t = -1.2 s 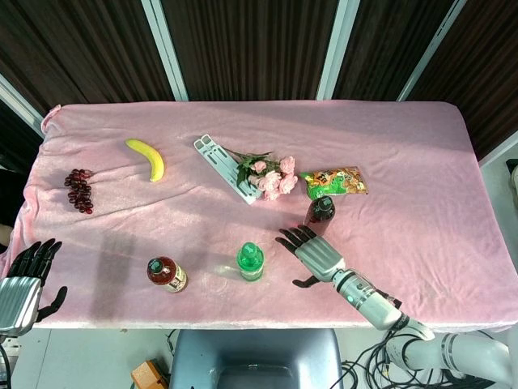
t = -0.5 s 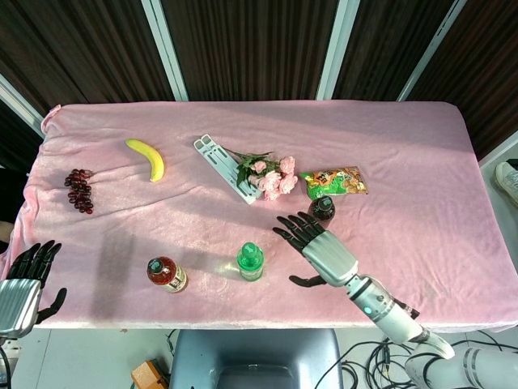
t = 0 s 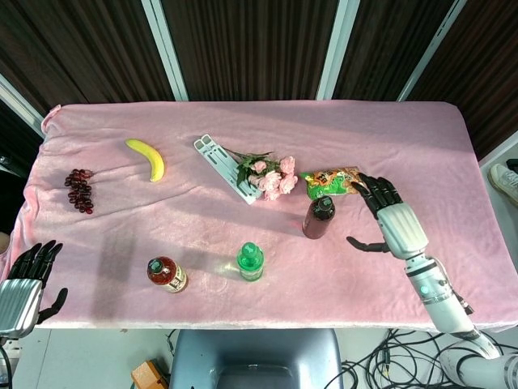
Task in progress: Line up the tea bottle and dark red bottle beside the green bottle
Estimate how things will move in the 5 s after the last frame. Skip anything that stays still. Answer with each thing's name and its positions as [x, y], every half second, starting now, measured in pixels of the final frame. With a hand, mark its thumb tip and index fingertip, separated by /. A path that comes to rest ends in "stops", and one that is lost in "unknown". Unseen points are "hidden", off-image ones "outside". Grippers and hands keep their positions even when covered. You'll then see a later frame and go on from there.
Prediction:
dark red bottle: [319, 217] [319, 217] [316, 217] [312, 223] [294, 251] [286, 260] [284, 263] stops
left robot hand: [66, 289]/[61, 244] [66, 287]/[63, 242] [64, 288]/[60, 243] [64, 289]/[61, 244] [65, 290]/[61, 245] [65, 291]/[61, 246] [65, 291]/[62, 246] [67, 291]/[65, 245] [93, 293]/[90, 245] [148, 297]/[146, 243] [176, 293]/[177, 247]
right robot hand: [347, 237]/[351, 183] [344, 233]/[350, 183] [317, 234]/[321, 190] [304, 236]/[309, 203] [284, 264]/[287, 232] [277, 273]/[278, 242] [275, 274]/[274, 242] [279, 277]/[272, 228] [322, 284]/[315, 229] [386, 315]/[382, 260] [387, 318]/[383, 262]

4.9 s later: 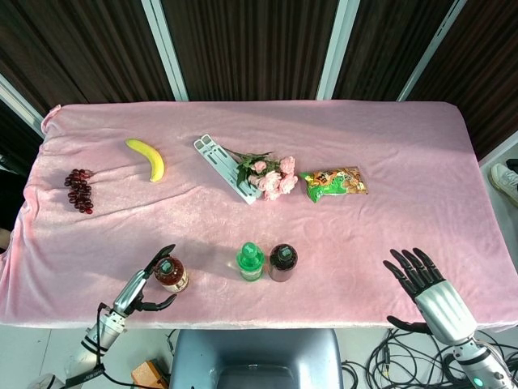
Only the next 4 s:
tea bottle with cream label: [172, 275] [171, 274] [176, 271] [203, 264] [215, 268] [219, 268] [214, 268] [206, 267] [207, 269]
left robot hand: [176, 295]/[175, 245] [180, 285]/[184, 257] [185, 281]/[189, 258] [213, 276]/[217, 250] [224, 279]/[227, 252] [228, 280]/[231, 253] [217, 279]/[218, 244] [199, 277]/[195, 228] [91, 273]/[78, 226]
right robot hand: [387, 318]/[384, 262] [388, 321]/[382, 264] [388, 322]/[381, 264] [388, 321]/[381, 263] [388, 322]/[382, 264] [387, 323]/[381, 265] [387, 323]/[380, 266] [387, 324]/[380, 267] [396, 314]/[395, 257]

